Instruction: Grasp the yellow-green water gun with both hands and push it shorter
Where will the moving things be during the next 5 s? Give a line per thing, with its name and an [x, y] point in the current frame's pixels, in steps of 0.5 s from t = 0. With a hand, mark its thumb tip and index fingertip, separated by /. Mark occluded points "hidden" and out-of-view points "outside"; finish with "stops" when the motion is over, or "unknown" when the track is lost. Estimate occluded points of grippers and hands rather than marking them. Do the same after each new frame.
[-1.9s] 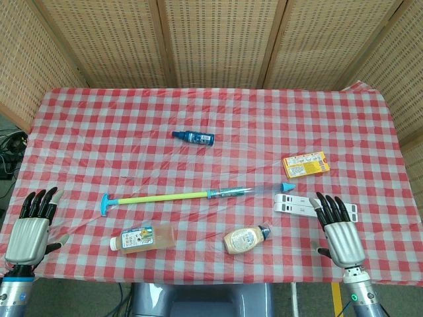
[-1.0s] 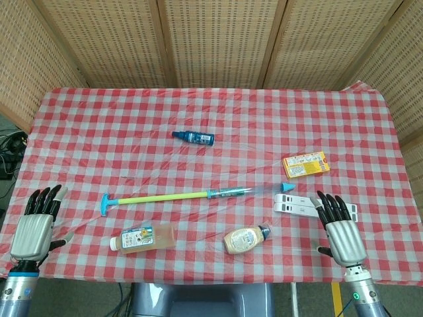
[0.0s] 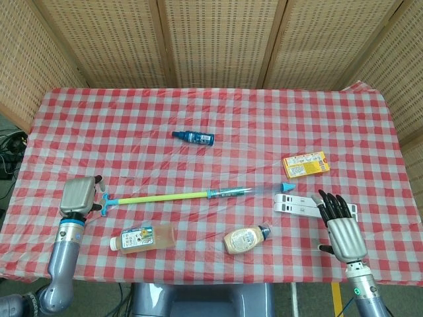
yellow-green water gun: [198, 195] [198, 195] [198, 195] [198, 195] [202, 194] [208, 184] [216, 172] [220, 170] [216, 176] [211, 180] [211, 173]
left robot hand: [108, 207]/[104, 190] [113, 204]/[114, 192] [117, 205]/[116, 195] [118, 205]/[117, 196] [120, 203]/[120, 195] [121, 188]/[121, 180] [125, 170]/[125, 161] [129, 163]/[129, 154] [125, 162]/[125, 152] [121, 160]/[121, 150] [120, 157]/[120, 147]
right robot hand: [313, 238]/[312, 195] [313, 240]/[311, 196] [313, 240]/[311, 196] [313, 240]/[312, 196] [312, 240]/[312, 197] [308, 230]/[309, 186] [301, 209]/[303, 166] [298, 191]/[302, 154] [299, 191]/[304, 161] [299, 194]/[303, 169] [299, 195]/[302, 171]

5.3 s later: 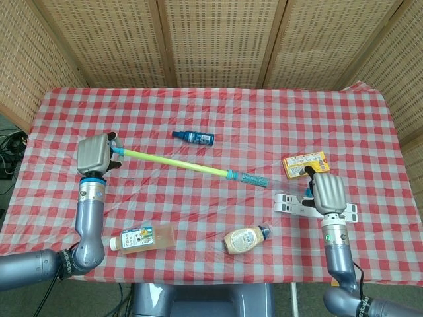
yellow-green water gun: [213, 171] [211, 170] [210, 171] [209, 171] [207, 173] [207, 178] [205, 179] [203, 178] [201, 176] [199, 177] [198, 178]
left robot hand: [122, 157]/[122, 147] [119, 157]/[118, 147] [118, 158]/[117, 148] [118, 161]/[117, 151] [122, 166]/[122, 157] [136, 176]/[136, 166] [144, 177]/[144, 168] [148, 176]/[148, 167] stops
right robot hand: [297, 197]/[300, 172] [294, 197]/[296, 176] [294, 195]/[296, 180] [293, 190]/[295, 178] [286, 188]/[287, 176] [274, 189]/[274, 178] [263, 189]/[263, 178] [253, 188]/[253, 177] [244, 187]/[244, 176] [241, 190]/[239, 178] [245, 192]/[241, 176]

